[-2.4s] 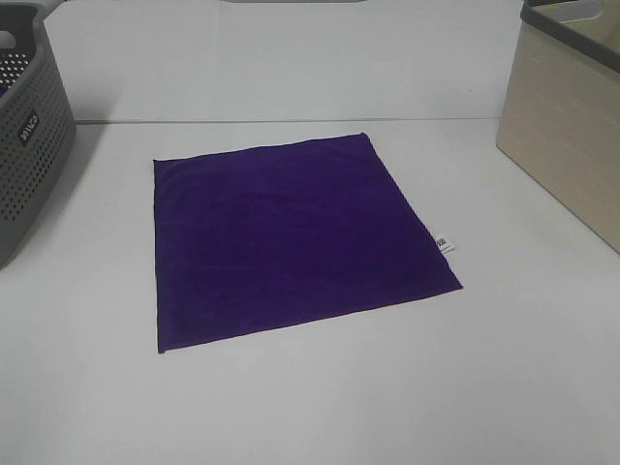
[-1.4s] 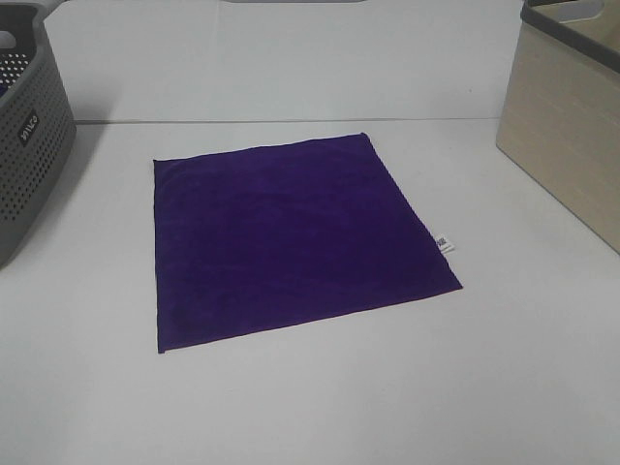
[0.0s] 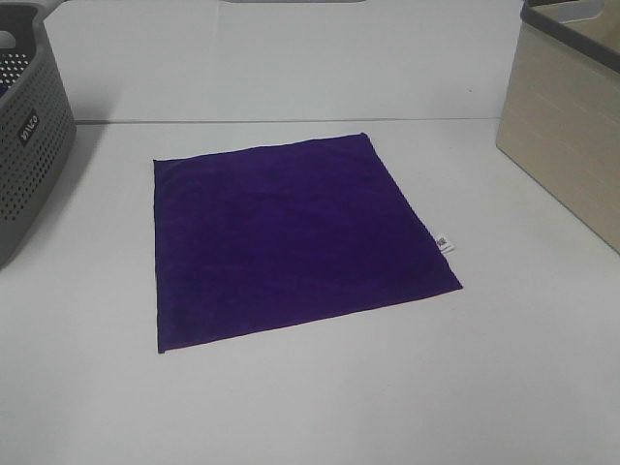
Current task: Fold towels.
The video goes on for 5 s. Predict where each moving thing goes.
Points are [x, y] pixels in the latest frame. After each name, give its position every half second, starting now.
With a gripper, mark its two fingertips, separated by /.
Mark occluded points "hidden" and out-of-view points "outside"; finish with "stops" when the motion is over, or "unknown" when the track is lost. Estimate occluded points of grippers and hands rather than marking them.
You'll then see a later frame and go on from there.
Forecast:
left gripper: outside outside outside outside outside [87, 274]/[12, 311] [132, 293]/[59, 329] [157, 298]/[89, 333] [187, 300]/[120, 332] [259, 290]/[189, 316] [236, 305]/[205, 320]
right gripper: outside outside outside outside outside [437, 188]/[472, 200] [436, 211]/[470, 221] [436, 231]/[470, 240] [429, 241]/[462, 253] [364, 267]/[407, 263] [362, 287]/[383, 288]

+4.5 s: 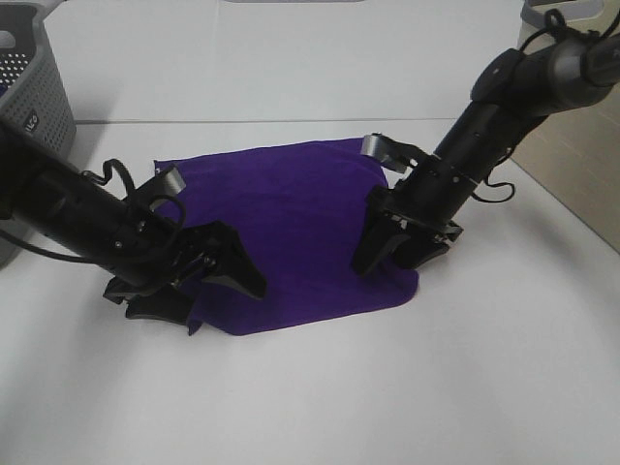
purple towel: [285, 233] [280, 237] [280, 235] [282, 223] [281, 202] [280, 183] [277, 191] stops
left gripper: [264, 289]/[194, 314] [233, 306]/[206, 320] [205, 306]/[199, 316] [193, 271]/[186, 280] [195, 213]/[188, 221] [198, 160]/[188, 167] [219, 180]/[156, 179] [186, 181]/[117, 189] [177, 171]/[117, 196] [192, 177]/[143, 210] [189, 180]/[137, 213]
right gripper: [357, 269]/[402, 264] [362, 288]/[382, 289] [372, 278]/[380, 282] [374, 234]/[381, 238] [358, 182]/[365, 185] [344, 135]/[353, 136] [340, 153]/[383, 144] [348, 113]/[404, 108] [355, 67]/[418, 66] stops

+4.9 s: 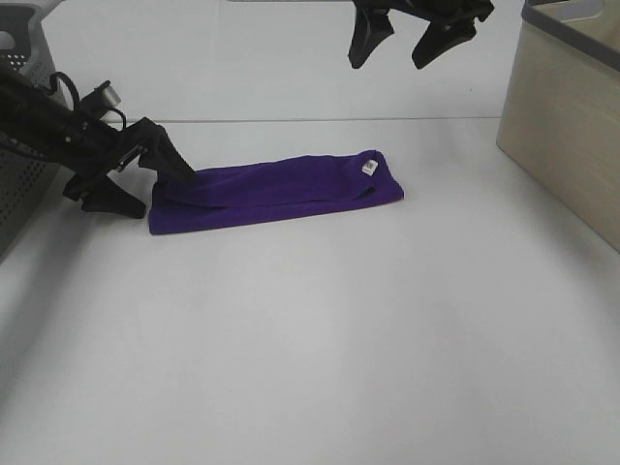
purple towel: [277, 192] [279, 192] [287, 191] [295, 190] [289, 192] [284, 193] [284, 188] stops
left gripper: [194, 177]/[144, 211] [167, 197]/[112, 220] [191, 198]/[161, 213] [215, 199]/[210, 205] [249, 191]/[244, 197] [282, 183]/[277, 189] [361, 157]/[312, 165] [328, 129]/[279, 133] outside outside outside
right gripper: [356, 66]/[418, 66] [359, 45]/[423, 46] [359, 42]/[424, 43] [359, 39]/[424, 40] outside outside outside outside outside outside outside

